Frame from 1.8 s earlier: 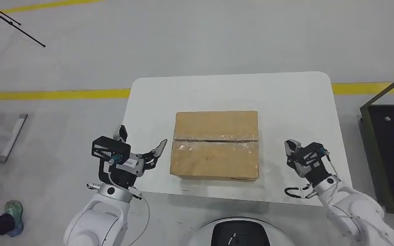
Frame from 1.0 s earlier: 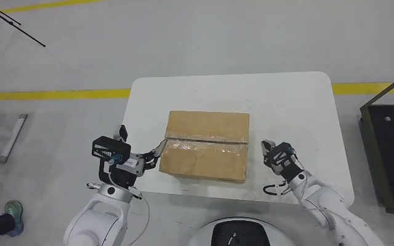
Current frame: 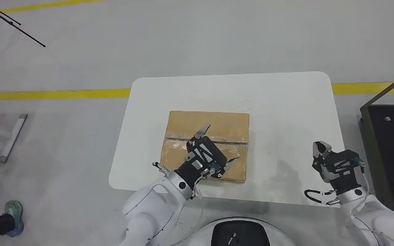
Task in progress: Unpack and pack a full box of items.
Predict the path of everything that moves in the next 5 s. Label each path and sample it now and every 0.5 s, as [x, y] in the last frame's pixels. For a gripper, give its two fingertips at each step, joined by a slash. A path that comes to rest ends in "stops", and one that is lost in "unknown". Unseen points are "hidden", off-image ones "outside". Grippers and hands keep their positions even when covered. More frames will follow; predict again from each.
robot's left gripper: [204, 122]/[238, 161] [227, 125]/[259, 159] [225, 126]/[251, 153] [225, 130]/[245, 148] [229, 138]/[233, 142] [202, 131]/[202, 131] [143, 125]/[144, 125] [103, 126]/[103, 126] [90, 127]/[90, 127] [60, 133]/[99, 136] [96, 123]/[140, 137]
robot's right gripper: [313, 142]/[314, 142] [310, 142]/[310, 141] [311, 145]/[312, 144] [310, 147]/[311, 147] [308, 147]/[309, 147] [303, 145]/[303, 145] [299, 147]/[299, 147] stops

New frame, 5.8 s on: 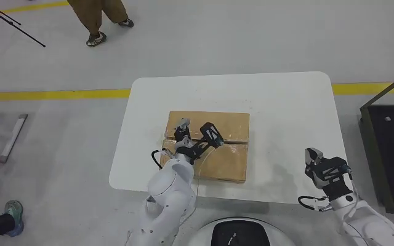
brown cardboard box: [206, 146] [206, 146] [209, 149] [214, 152] [222, 154] [225, 144] [225, 144] [225, 144] [225, 144] [227, 139] [231, 131]
small white spray bottle: hidden hidden hidden hidden hidden hidden hidden [225, 155] [225, 155] [225, 152] [229, 144]
robot's left gripper: [181, 118]/[203, 147] [187, 112]/[201, 142] [205, 123]/[209, 131] [221, 131]/[221, 131] [221, 97]/[231, 124] [220, 76]/[228, 111] [218, 73]/[232, 107] [190, 101]/[219, 133] [178, 124]/[211, 153] [180, 124]/[213, 152] [190, 123]/[221, 153]
robot's right gripper: [305, 149]/[306, 149] [307, 149]/[307, 149] [308, 149]/[308, 149] [310, 149]/[311, 149] [316, 148]/[317, 148] [325, 149]/[325, 149] [324, 145]/[324, 145] [295, 130]/[304, 127] [263, 128]/[286, 117] [263, 113]/[263, 112] [265, 98]/[270, 96]

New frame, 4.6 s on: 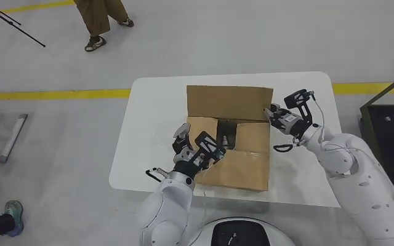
brown cardboard box: [228, 138] [232, 130] [232, 129] [232, 128] [232, 128] [232, 129] [231, 130] [231, 131] [231, 131] [232, 133] [235, 135]
small white spray bottle: [225, 151] [230, 143] [230, 143] [230, 143] [231, 143] [230, 143] [229, 144] [228, 145] [228, 145] [229, 146] [230, 148]
robot's left gripper: [181, 123]/[214, 152] [191, 123]/[222, 153] [177, 120]/[212, 146] [169, 120]/[205, 144] [169, 120]/[205, 144] [169, 120]/[205, 144] [169, 120]/[205, 144] [169, 120]/[205, 144] [167, 119]/[204, 143] [168, 110]/[208, 136] [178, 106]/[215, 136]
robot's right gripper: [264, 110]/[264, 109] [264, 99]/[276, 93] [278, 127]/[306, 105] [281, 140]/[307, 115] [276, 137]/[284, 125] [272, 145]/[279, 133] [263, 151]/[268, 139] [267, 169]/[268, 151] [254, 167]/[256, 154] [255, 162]/[255, 162] [252, 177]/[252, 168]

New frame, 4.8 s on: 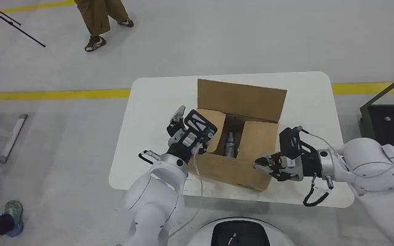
brown cardboard box: [235, 135] [235, 135] [234, 136] [234, 136] [232, 140] [231, 147] [230, 148] [232, 142] stops
small white spray bottle: [230, 148] [231, 149] [231, 149] [231, 149] [231, 149] [231, 149] [230, 147] [232, 141] stops
robot's left gripper: [177, 107]/[215, 136] [183, 111]/[217, 143] [188, 121]/[217, 156] [187, 128]/[216, 164] [185, 137]/[213, 174] [178, 135]/[207, 170] [178, 131]/[209, 165] [181, 129]/[212, 163] [180, 123]/[218, 155] [183, 119]/[222, 150] [183, 119]/[222, 150]
robot's right gripper: [253, 168]/[253, 167] [252, 193]/[250, 168] [256, 207]/[251, 174] [283, 175]/[272, 146] [257, 180]/[255, 174] [243, 200]/[243, 200] [250, 192]/[250, 192] [259, 172]/[259, 171] [277, 125]/[277, 125] [291, 121]/[292, 121] [291, 121]/[292, 121]

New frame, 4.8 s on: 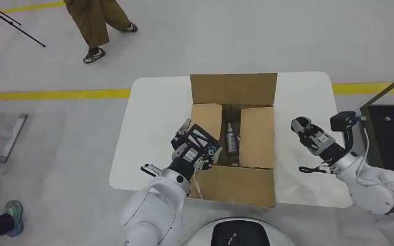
brown cardboard box: [232, 141] [232, 141] [232, 141] [232, 141] [232, 141] [232, 141] [232, 141] [232, 141] [236, 141] [240, 141] [243, 141]
small white spray bottle: [232, 140] [232, 140] [232, 140] [232, 140] [232, 140] hidden hidden [232, 140] [235, 140] [239, 140] [242, 140]
robot's left gripper: [184, 119]/[222, 150] [183, 119]/[222, 150] [191, 121]/[218, 144] [183, 119]/[222, 150] [188, 116]/[227, 147] [217, 112]/[246, 144] [215, 114]/[244, 145] [206, 114]/[228, 142] [205, 117]/[218, 135] [212, 120]/[213, 121] [209, 119]/[211, 120]
robot's right gripper: [291, 121]/[292, 121] [291, 121]/[292, 121] [291, 121]/[292, 121] [292, 116]/[292, 116] [295, 123]/[296, 123] [290, 127]/[291, 126] [291, 131]/[291, 130] [289, 132]/[289, 132] [288, 133]/[288, 133] [292, 123]/[292, 123] [278, 133]/[278, 133]

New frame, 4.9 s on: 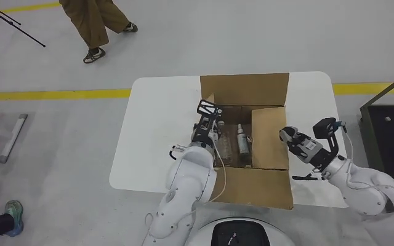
robot's left gripper: [211, 119]/[211, 119] [177, 110]/[211, 125] [153, 114]/[188, 130] [149, 120]/[183, 135] [150, 115]/[186, 130] [176, 97]/[214, 120] [240, 120]/[275, 149] [245, 125]/[280, 152] [243, 139]/[274, 144] [251, 144]/[277, 146] [263, 141]/[288, 145]
robot's right gripper: [279, 131]/[279, 131] [277, 133]/[277, 133] [276, 133]/[276, 133] [275, 134]/[275, 134] [280, 127]/[280, 127] [304, 119]/[304, 119] [311, 124]/[311, 124] [306, 132]/[307, 131] [299, 140]/[299, 140] [292, 142]/[292, 141] [286, 140]/[286, 140]

